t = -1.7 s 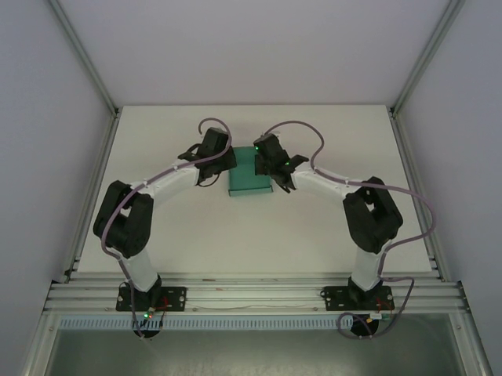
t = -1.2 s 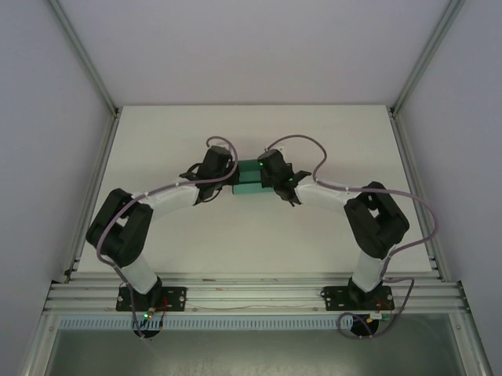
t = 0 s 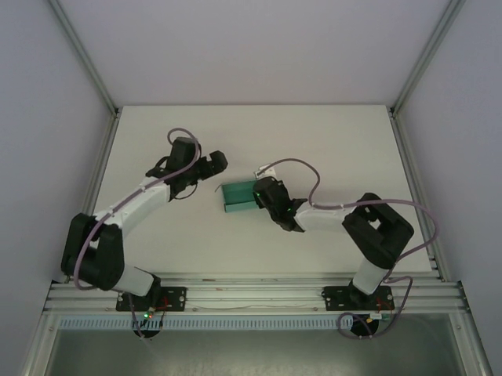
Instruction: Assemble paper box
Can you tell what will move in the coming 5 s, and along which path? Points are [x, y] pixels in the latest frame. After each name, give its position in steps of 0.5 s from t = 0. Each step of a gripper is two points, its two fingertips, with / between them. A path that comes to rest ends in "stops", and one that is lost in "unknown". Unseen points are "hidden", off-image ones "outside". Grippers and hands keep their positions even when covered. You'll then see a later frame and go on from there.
teal paper box: [243, 196] [244, 195] [247, 194] [249, 191] [248, 190] [249, 188] [256, 187] [264, 185] [268, 185] stops
robot's left gripper: [202, 169]/[225, 160] [218, 190]/[232, 183] [223, 193]/[234, 187] [229, 186]/[234, 183] [227, 184]/[229, 183] [226, 184]/[228, 183] [221, 177]/[235, 171] [252, 167]/[267, 191] [247, 172]/[259, 199] [250, 177]/[257, 193] [250, 180]/[255, 192]
robot's right gripper: [260, 184]/[262, 183] [261, 196]/[268, 192] [270, 210]/[289, 199] [272, 189]/[298, 184] [257, 182]/[278, 182] [250, 185]/[263, 188] [252, 177]/[259, 179] [274, 173]/[279, 180] [275, 174]/[279, 183] [275, 172]/[280, 183] [273, 168]/[281, 185]

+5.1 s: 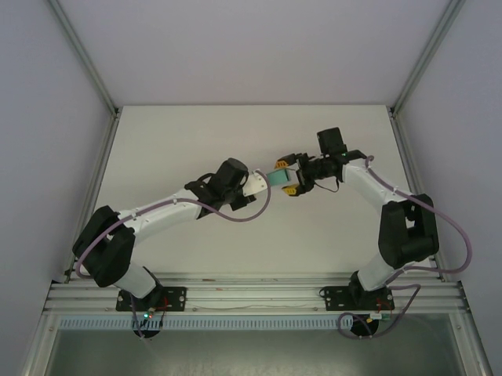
teal paper box: [267, 182] [259, 195] [256, 203] [257, 204] [257, 204] [257, 204] [255, 203] stops
robot's left gripper: [250, 180]/[255, 192] [243, 190]/[246, 201] [238, 205]/[240, 216] [242, 201]/[244, 212] [242, 201]/[244, 212] [242, 201]/[244, 212] [241, 200]/[243, 211] [241, 198]/[244, 210] [241, 186]/[248, 210] [226, 183]/[240, 198] [228, 188]/[235, 194]
robot's right gripper: [274, 168]/[281, 185] [297, 150]/[315, 168] [319, 148]/[346, 151] [286, 179]/[305, 163] [275, 187]/[280, 179] [276, 188]/[278, 185] [273, 184]/[273, 184] [273, 186]/[273, 186] stops

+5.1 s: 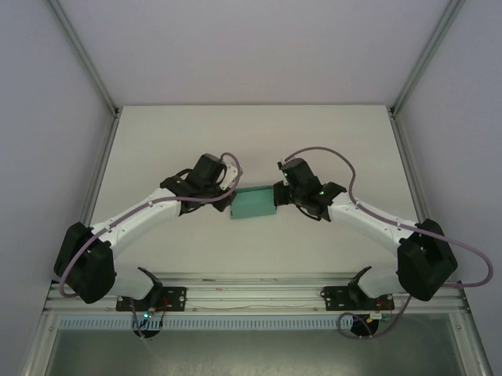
teal paper box: [253, 202] [254, 203] [256, 204] [258, 204] [261, 206] [263, 210] [265, 212] [266, 216] stops
robot's left gripper: [229, 189]/[234, 194] [233, 193]/[234, 193] [234, 193]/[235, 193] [238, 197]/[239, 197] [242, 196]/[242, 196] [241, 200]/[242, 200] [242, 201]/[244, 202] [233, 204]/[249, 211] [233, 211]/[256, 225] [228, 201]/[252, 208] [243, 215]/[254, 220]
robot's right gripper: [273, 188]/[273, 188] [274, 190]/[274, 190] [274, 192]/[274, 192] [277, 192]/[277, 192] [277, 195]/[281, 194] [272, 199]/[286, 195] [278, 190]/[292, 189] [280, 197]/[291, 197] [278, 197]/[287, 196] stops

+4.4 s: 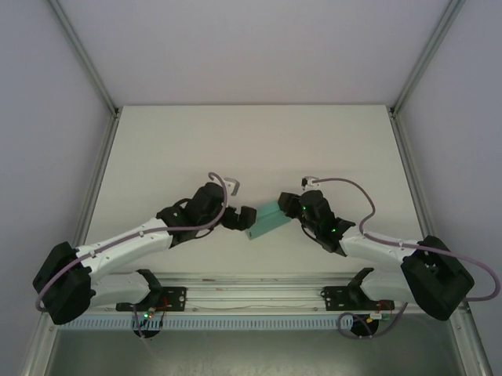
robot's left gripper: [231, 203]/[255, 212] [240, 214]/[253, 219] [250, 214]/[254, 216] [249, 211]/[253, 213] [247, 204]/[256, 208] [236, 193]/[262, 203] [189, 177]/[216, 173] [177, 182]/[204, 176] [172, 185]/[200, 179] stops
robot's right gripper: [279, 197]/[286, 196] [279, 197]/[285, 196] [283, 194]/[287, 194] [284, 194]/[287, 193] [284, 193]/[288, 192] [276, 193]/[290, 192] [261, 193]/[282, 172] [268, 219]/[261, 189] [269, 225]/[257, 201] [265, 216]/[260, 205] [264, 185]/[262, 171]

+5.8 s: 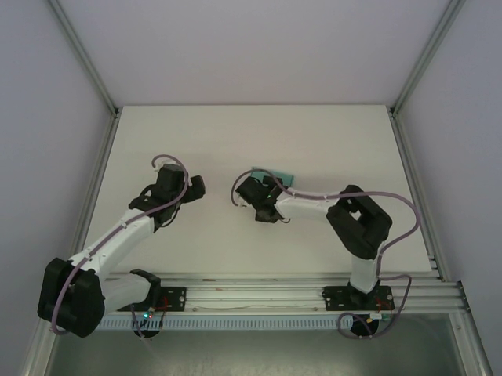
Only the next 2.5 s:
robot's left gripper: [171, 187]/[198, 181] [169, 184]/[197, 178] [142, 178]/[169, 169] stops
robot's right gripper: [266, 211]/[265, 185] [267, 203]/[275, 174] [328, 168]/[356, 165] [334, 177]/[362, 177] [340, 172]/[367, 174] [341, 170]/[368, 173]

